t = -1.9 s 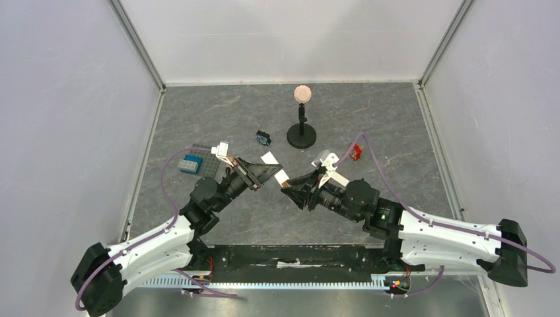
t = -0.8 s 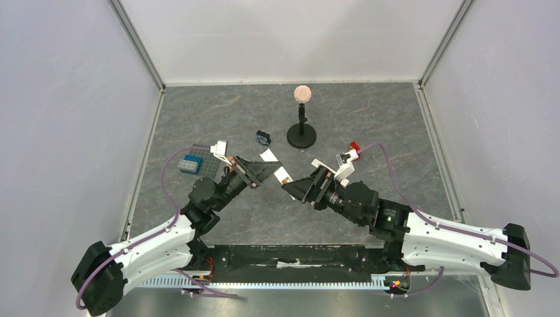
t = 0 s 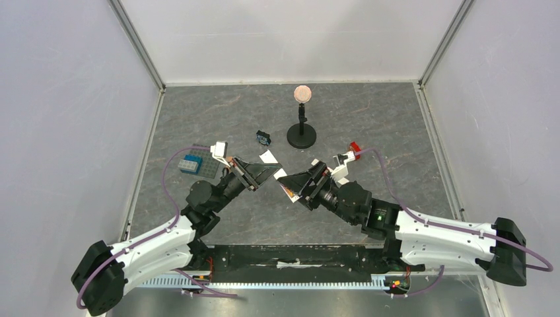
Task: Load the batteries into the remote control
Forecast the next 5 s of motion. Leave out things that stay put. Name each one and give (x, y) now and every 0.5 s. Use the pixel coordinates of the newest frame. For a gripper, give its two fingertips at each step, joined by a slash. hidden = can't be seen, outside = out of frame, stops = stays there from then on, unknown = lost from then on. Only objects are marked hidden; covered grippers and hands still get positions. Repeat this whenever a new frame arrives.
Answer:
white remote control: (279, 176) (278, 178) (277, 178) (275, 178) (273, 178) (271, 179) (270, 184) (269, 191) (268, 197) (268, 201) (269, 204)
orange battery: (288, 190) (288, 193) (286, 193) (284, 192) (281, 191) (278, 190) (277, 196) (275, 203) (273, 209) (273, 213) (273, 216)
robot's left gripper: (280, 164)/(280, 164) (279, 165)/(280, 165) (278, 166)/(279, 165) (276, 166)/(276, 165) (272, 165)/(272, 164) (269, 167)/(269, 166) (271, 171)/(271, 170) (271, 174)/(271, 173) (265, 187)/(268, 186) (267, 193)/(269, 192) (266, 194)/(269, 193)
robot's right gripper: (279, 179)/(288, 189) (279, 181)/(285, 189) (278, 183)/(282, 189) (277, 185)/(281, 188) (273, 189)/(283, 193) (281, 183)/(290, 185) (280, 196)/(286, 195) (281, 199)/(292, 196) (320, 182)/(337, 182) (327, 186)/(338, 185) (329, 182)/(334, 182)

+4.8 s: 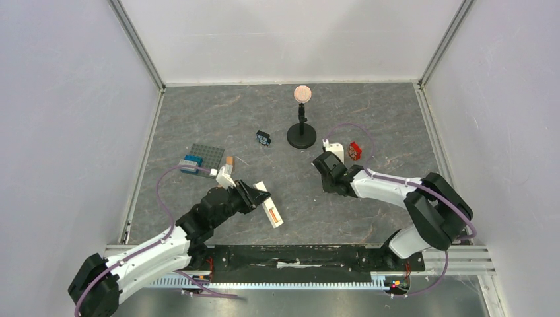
white remote control: (269, 204) (269, 204) (270, 204) (275, 200) (279, 193) (278, 192) (277, 192) (277, 192) (277, 191) (277, 188) (275, 183)
orange battery: (273, 216) (273, 215) (273, 217) (279, 213) (283, 206) (283, 204) (283, 203) (283, 203) (283, 202) (283, 200) (282, 193)
orange battery: hidden hidden (301, 199) (291, 210) (287, 204) (286, 201) (285, 201) (285, 201) (285, 200) (285, 198) (284, 191)
robot's left gripper: (266, 194)/(269, 193) (266, 193)/(269, 192) (267, 195)/(270, 194) (276, 191)/(279, 191) (278, 180)/(279, 179) (277, 181)/(278, 180) (275, 181)/(276, 179) (275, 182)/(277, 181) (276, 180)/(277, 179) (275, 178)/(276, 177) (272, 172)/(272, 170)
robot's right gripper: (328, 184)/(335, 183) (326, 184)/(326, 184) (296, 196)/(296, 196) (296, 212)/(296, 212) (290, 202)/(290, 202) (289, 201)/(289, 201) (290, 204)/(290, 204) (288, 204)/(289, 203) (285, 203)/(292, 199) (285, 197)/(297, 191) (291, 193)/(306, 188)

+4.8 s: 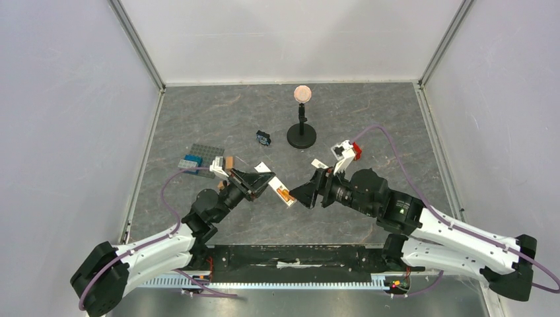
robot's right gripper: (290, 191)/(305, 185) (290, 189)/(301, 186) (289, 188)/(297, 188) (287, 188)/(295, 188) (285, 189)/(292, 189) (285, 191)/(289, 192) (285, 192)/(288, 194) (286, 192)/(289, 194) (287, 189)/(294, 193) (285, 191)/(295, 192) (285, 192)/(297, 188)

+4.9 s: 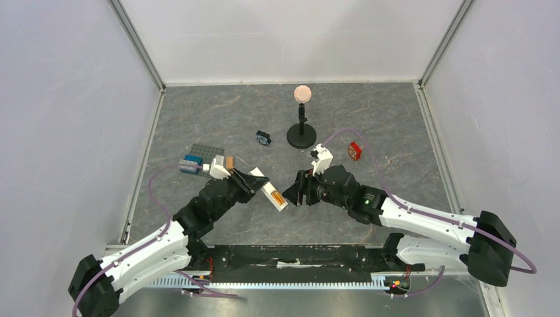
white remote control: (269, 189) (273, 185) (280, 188) (275, 189) (264, 181) (251, 176) (244, 178) (259, 185) (280, 194) (302, 202) (303, 203)
orange battery: (276, 200) (278, 195) (282, 200) hidden hidden hidden hidden hidden hidden (306, 215) (306, 215)
orange battery: (278, 197) (280, 195) (284, 200) (288, 206) (286, 206) hidden hidden hidden hidden (309, 213) (309, 213)
robot's left gripper: (265, 180)/(267, 178) (272, 177)/(276, 176) (279, 181)/(283, 181) (276, 183)/(281, 183) (267, 173)/(272, 173) (244, 163)/(249, 162) (240, 167)/(245, 167) (261, 184)/(266, 184) (300, 194)/(303, 194) (306, 193)/(308, 193) (306, 194)/(308, 193)
robot's right gripper: (284, 192)/(296, 188) (297, 202)/(310, 200) (296, 204)/(307, 203) (299, 206)/(310, 206) (292, 208)/(301, 208) (282, 205)/(292, 205) (283, 204)/(284, 204) (303, 211)/(305, 211) (304, 213)/(306, 213) (311, 217)/(313, 217) (310, 214)/(312, 213)

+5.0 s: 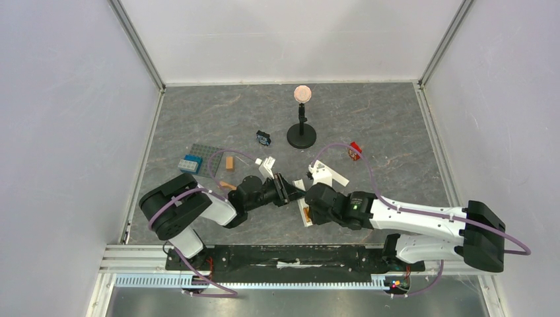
white remote control: (303, 203) (304, 203) (305, 197) (305, 191) (304, 184) (303, 182) (303, 182) (301, 182) (298, 184) (298, 188) (290, 190)
orange battery: (306, 215) (308, 215) hidden (310, 200) (309, 194) (309, 192) (308, 191) (306, 193) (303, 198) (302, 202) (294, 203)
orange battery: (309, 213) (311, 213) hidden (312, 199) (312, 192) (311, 190) (310, 189) (309, 191) (305, 196) (305, 202) (297, 202)
robot's left gripper: (305, 194)/(307, 193) (306, 194)/(308, 193) (308, 188)/(309, 186) (307, 181)/(308, 179) (306, 174)/(305, 172) (305, 173)/(304, 170) (305, 172)/(304, 169) (303, 173)/(302, 170) (299, 174)/(300, 172) (299, 178)/(301, 177) (288, 180)/(291, 180)
robot's right gripper: (310, 213)/(312, 213) (309, 213)/(317, 211) (304, 207)/(320, 205) (311, 203)/(323, 205) (311, 194)/(319, 197) (314, 192)/(318, 193) (313, 191)/(315, 192) (311, 193)/(313, 194) (308, 195)/(316, 198) (306, 195)/(316, 194) (292, 199)/(308, 193)

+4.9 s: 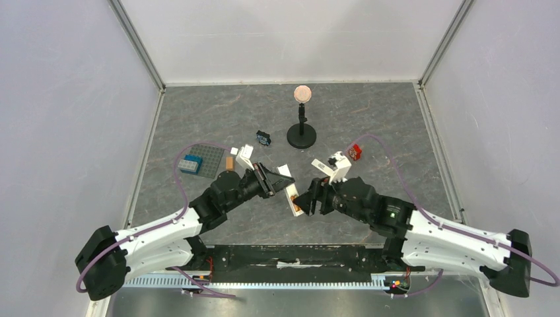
white remote control: (291, 190) (285, 192) (286, 195) (290, 206) (296, 212) stops
orange battery: (294, 203) hidden hidden hidden hidden (307, 215) stops
orange battery: (297, 202) hidden hidden hidden hidden (308, 213) stops
robot's left gripper: (291, 179)/(293, 179) (285, 180)/(287, 179) (279, 185)/(285, 182) (237, 187)/(251, 179) (228, 182)/(244, 175) (237, 180)/(253, 175) (276, 170)/(292, 171) (304, 161)/(316, 162) (307, 160)/(318, 160) (315, 160)/(324, 159) (311, 167)/(316, 166)
robot's right gripper: (294, 199)/(309, 194) (287, 205)/(302, 196) (289, 207)/(294, 203) (304, 222)/(308, 216) (309, 219)/(311, 212) (303, 207)/(315, 188) (331, 195)/(352, 199) (341, 184)/(356, 194) (341, 179)/(352, 185) (339, 177)/(349, 183) (337, 184)/(345, 188)

